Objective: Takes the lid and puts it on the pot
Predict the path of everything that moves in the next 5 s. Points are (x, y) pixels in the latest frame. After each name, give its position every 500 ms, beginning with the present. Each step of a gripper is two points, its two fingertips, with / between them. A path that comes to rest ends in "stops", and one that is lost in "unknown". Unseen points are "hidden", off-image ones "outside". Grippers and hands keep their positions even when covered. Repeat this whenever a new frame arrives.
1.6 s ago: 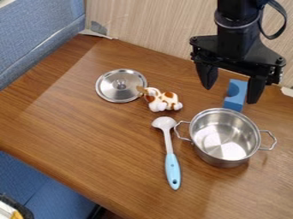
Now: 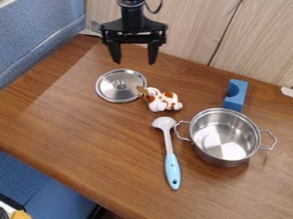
round steel lid: (121, 85) (121, 85) (121, 85) (122, 84) (124, 83) (123, 83) (139, 51) (181, 48) (225, 90) (240, 123) (235, 130)
black robot gripper: (117, 64)/(152, 64) (113, 76)/(146, 78) (112, 85)/(141, 86) (115, 87)/(138, 87) (118, 85)/(130, 85) (117, 85)/(129, 86) (131, 52)/(145, 54) (172, 49)/(186, 51) (212, 90)/(229, 94) (226, 122)/(244, 127) (218, 129)/(242, 137)

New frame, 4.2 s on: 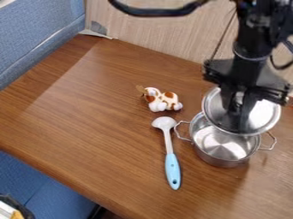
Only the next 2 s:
round steel lid: (241, 110) (238, 128) (233, 132) (229, 135) (229, 135)
black robot gripper: (227, 109)/(245, 113) (224, 127)/(243, 133) (214, 130)/(241, 140) (207, 129)/(240, 144) (208, 114)/(248, 133)

